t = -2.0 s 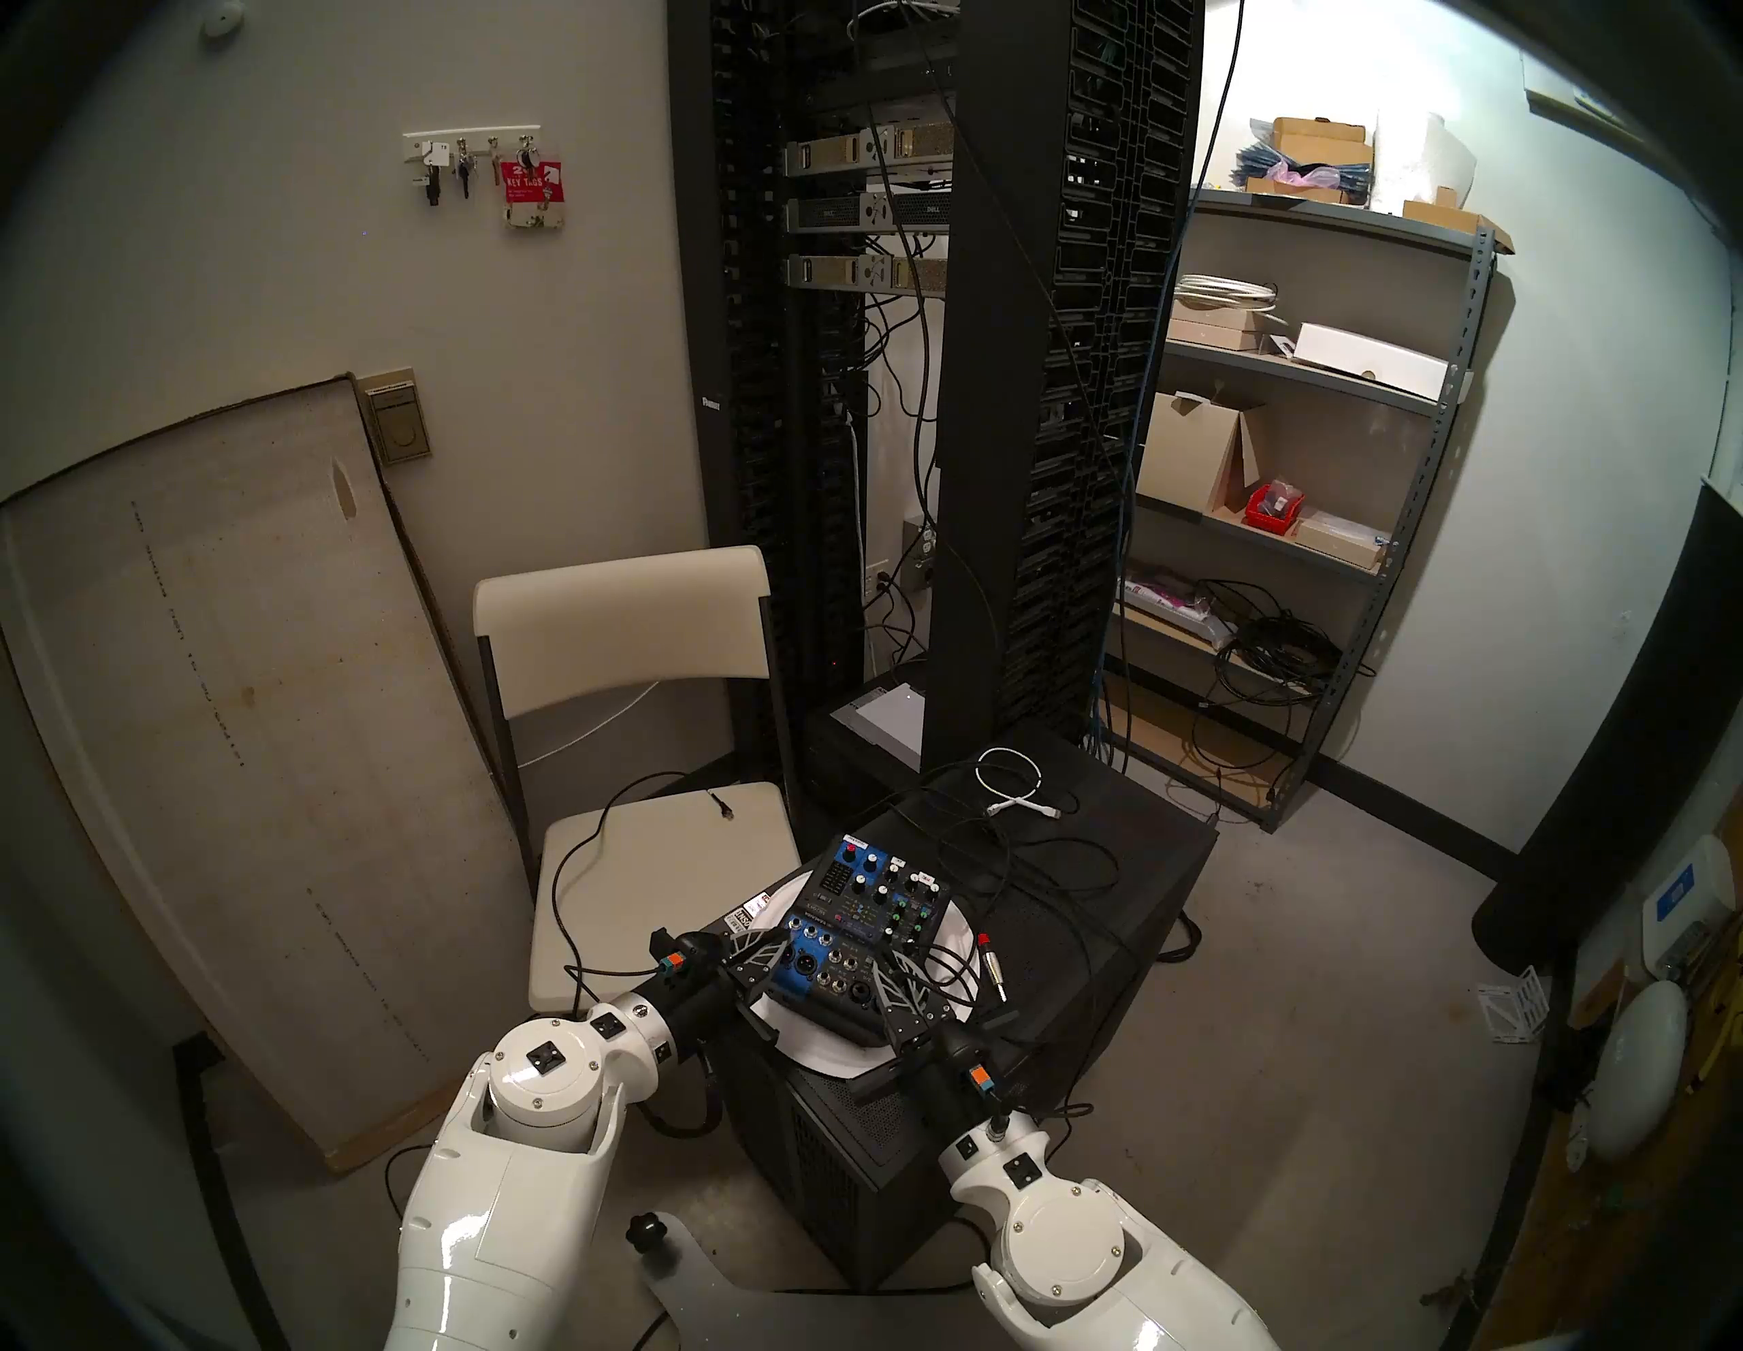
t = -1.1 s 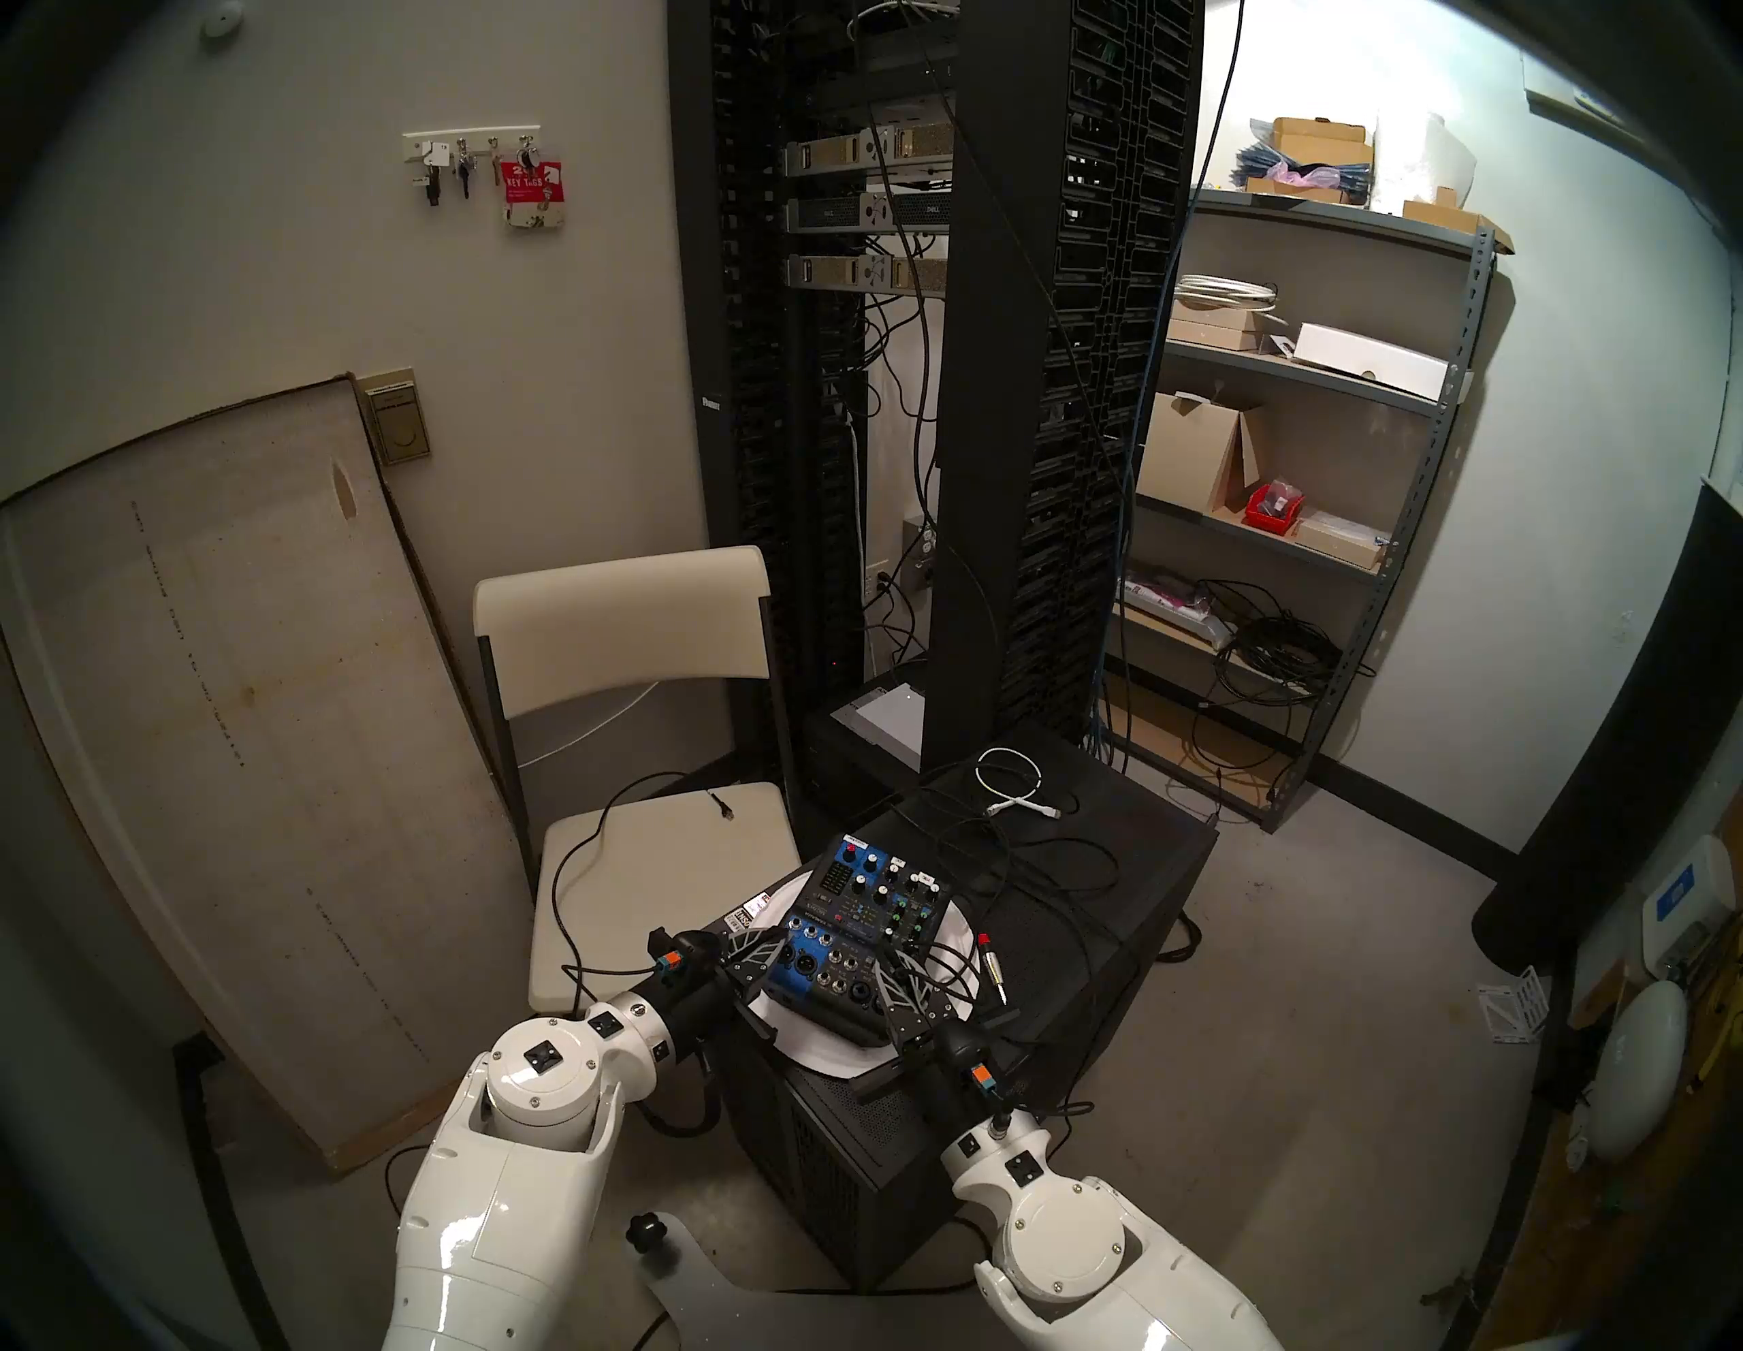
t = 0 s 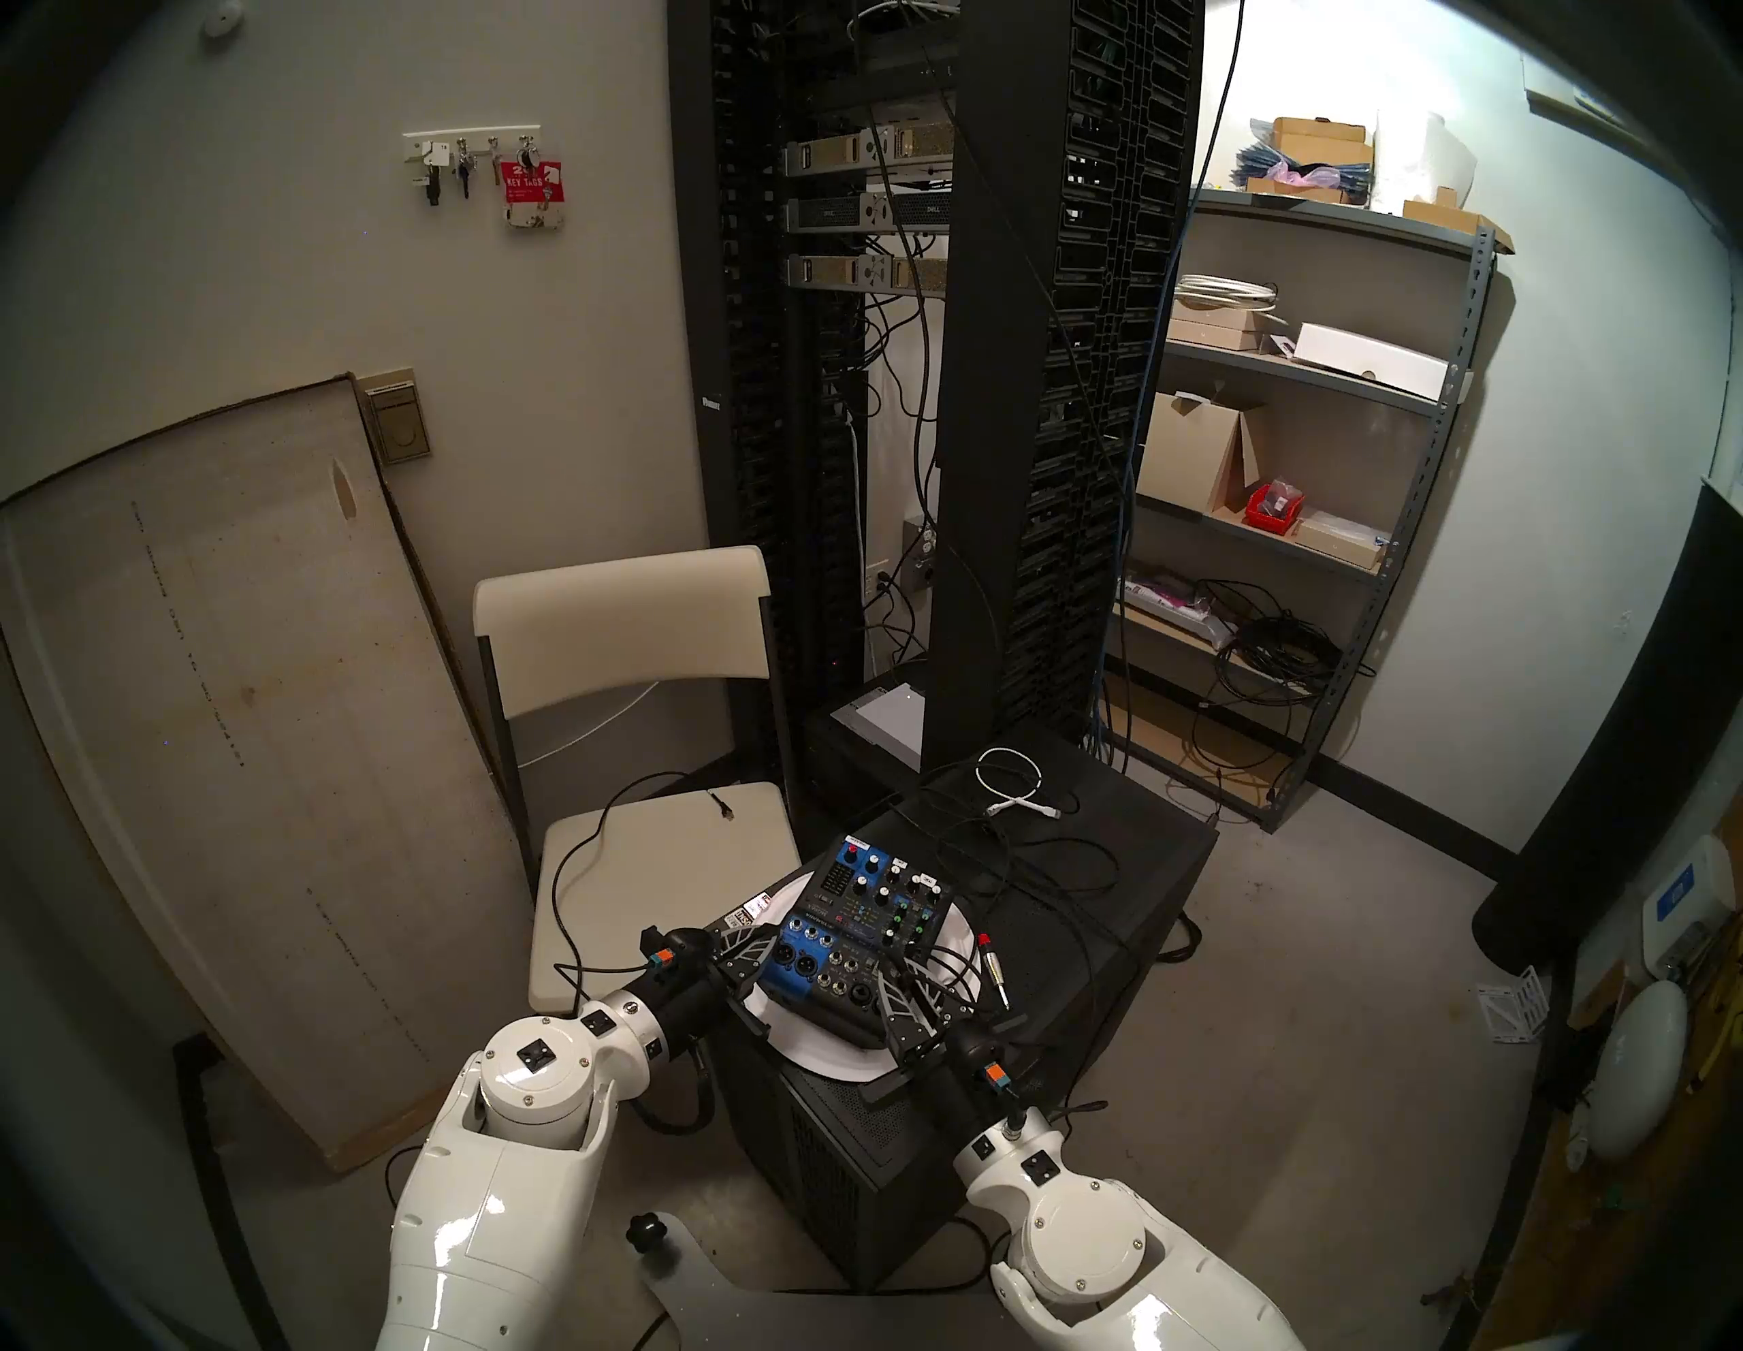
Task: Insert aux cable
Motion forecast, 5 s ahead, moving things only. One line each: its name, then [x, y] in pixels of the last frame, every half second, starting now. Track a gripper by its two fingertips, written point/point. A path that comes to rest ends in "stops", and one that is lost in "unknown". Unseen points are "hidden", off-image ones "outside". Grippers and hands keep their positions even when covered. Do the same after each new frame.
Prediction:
robot's right gripper: [893, 955]/[876, 963] [897, 966]/[875, 976] [898, 966]/[872, 977] [907, 945]/[863, 964] [908, 931]/[865, 949] [914, 921]/[870, 938] [907, 918]/[876, 931] [887, 922]/[877, 926] [881, 925]/[878, 927] [884, 937]/[881, 938] [883, 942]/[880, 943]

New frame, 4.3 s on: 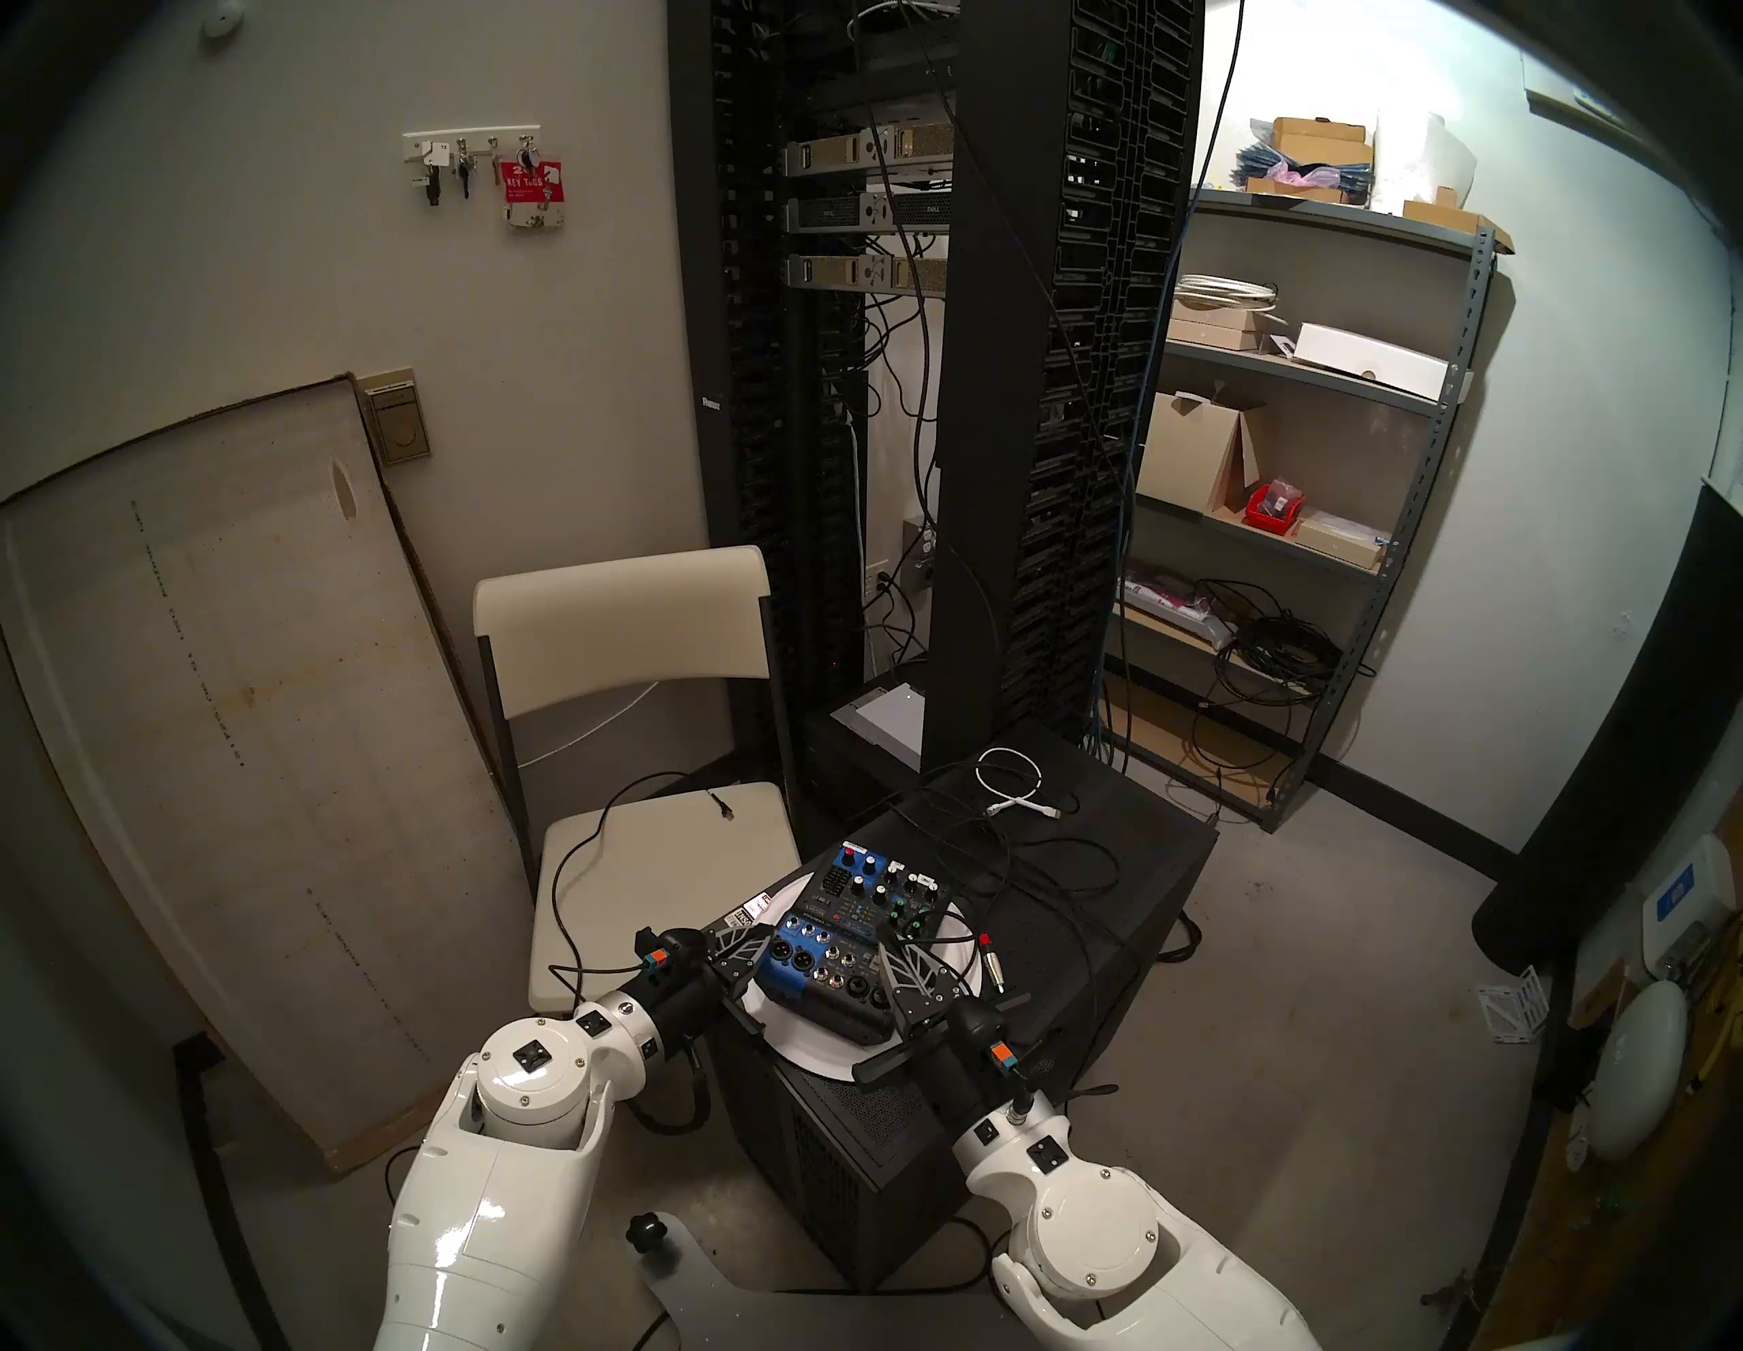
robot's left gripper: [765, 922]/[773, 928] [764, 920]/[772, 926] [766, 920]/[773, 926] [765, 920]/[773, 925] [764, 919]/[771, 924] [763, 918]/[770, 923] [763, 918]/[770, 923] [763, 917]/[770, 922] [764, 917]/[771, 922] [770, 900]/[776, 904] [774, 874]/[780, 879]
robot's right gripper: [883, 933]/[880, 934] [884, 940]/[881, 941] [884, 947]/[881, 948] [886, 957]/[883, 958] [887, 966]/[884, 967] [887, 972]/[884, 974] [885, 979]/[882, 980] [887, 975]/[884, 977] [898, 974]/[875, 985] [920, 974]/[863, 999] [947, 960]/[886, 985]

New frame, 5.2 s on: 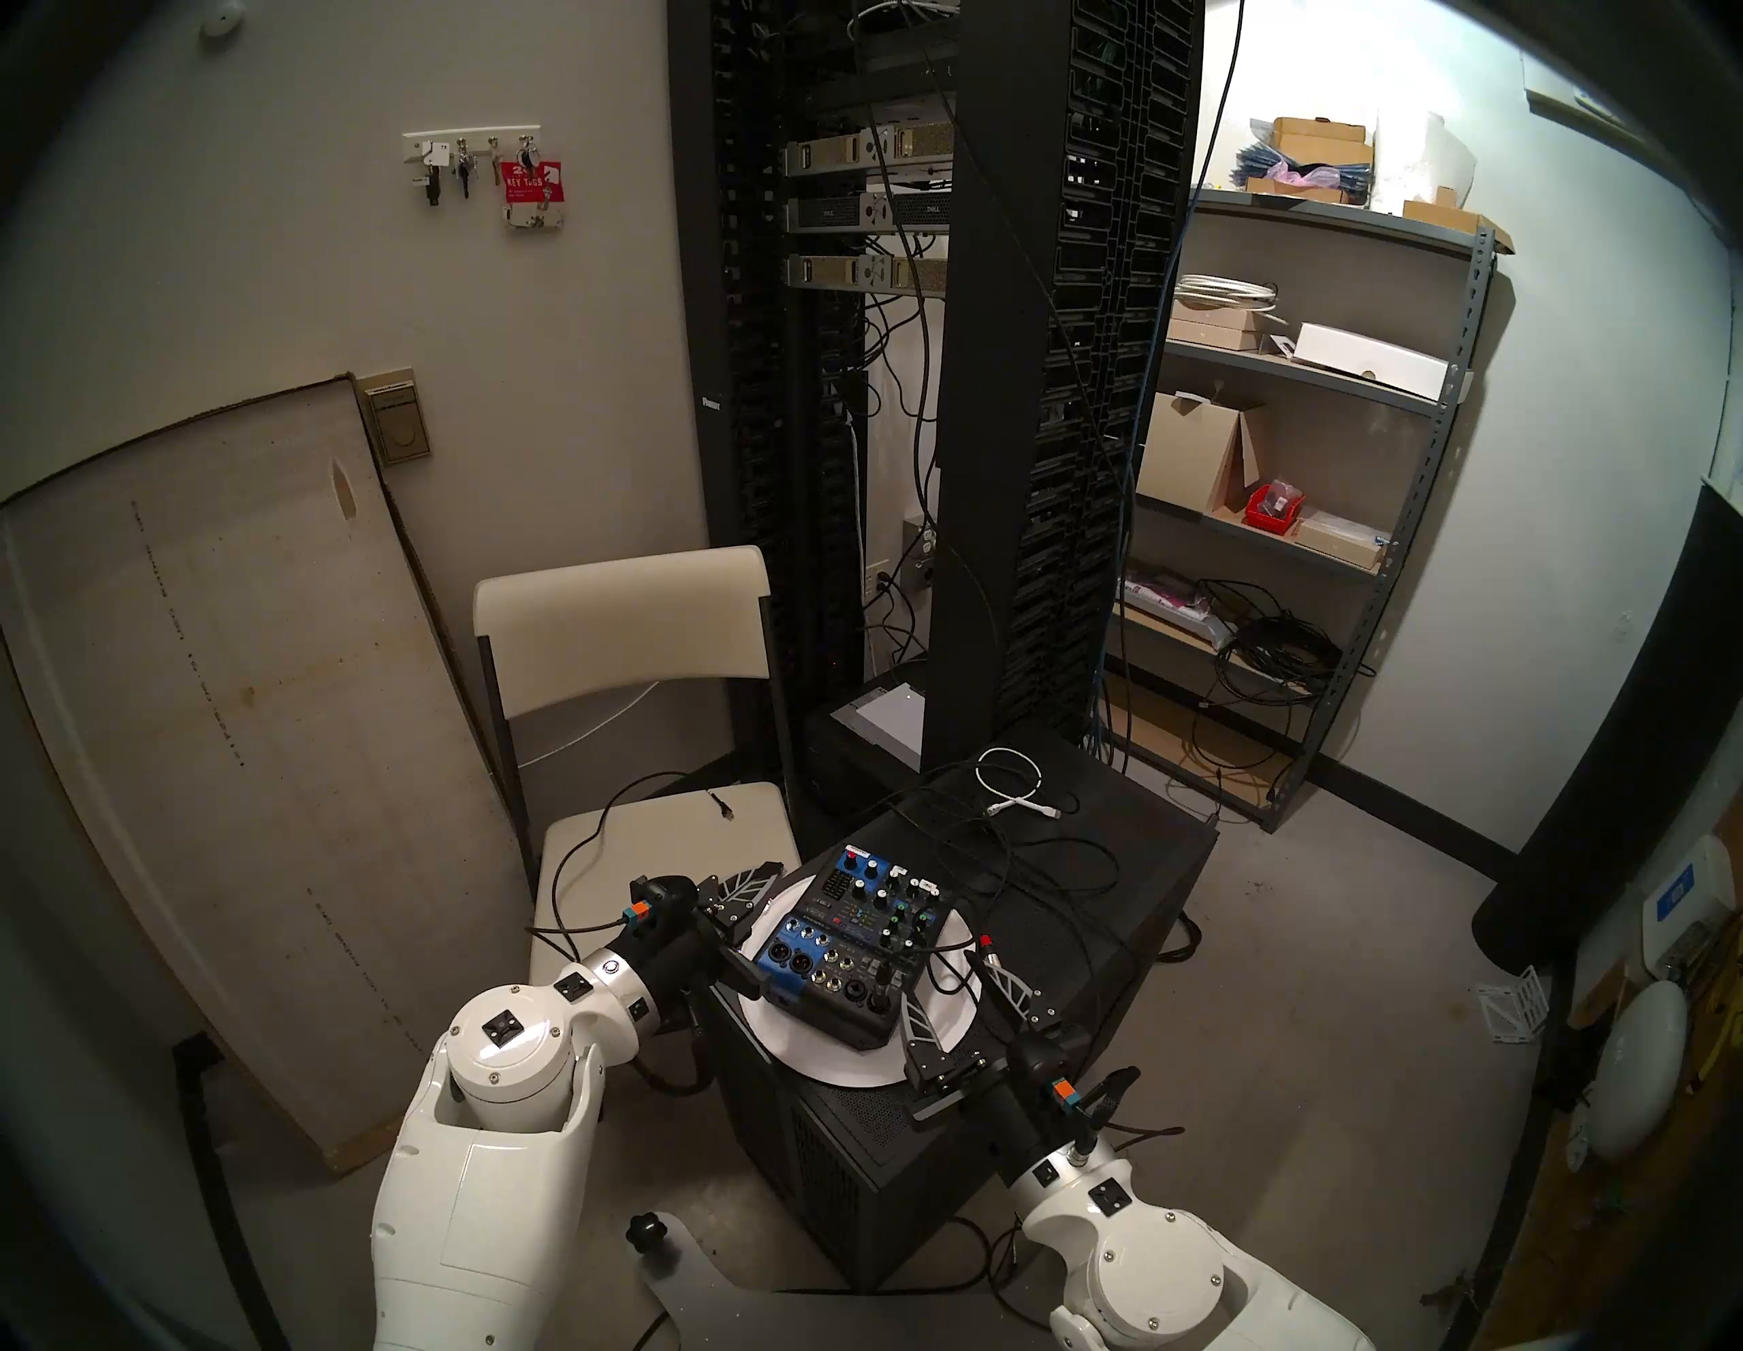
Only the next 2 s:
robot's left gripper: [776, 863]/[780, 866] [760, 837]/[762, 839] [754, 824]/[757, 826] [749, 817]/[753, 819] [743, 810]/[767, 821]
robot's right gripper: [966, 957]/[904, 980] [1028, 959]/[964, 978] [1057, 939]/[991, 954] [1069, 924]/[994, 940] [1073, 919]/[988, 937]

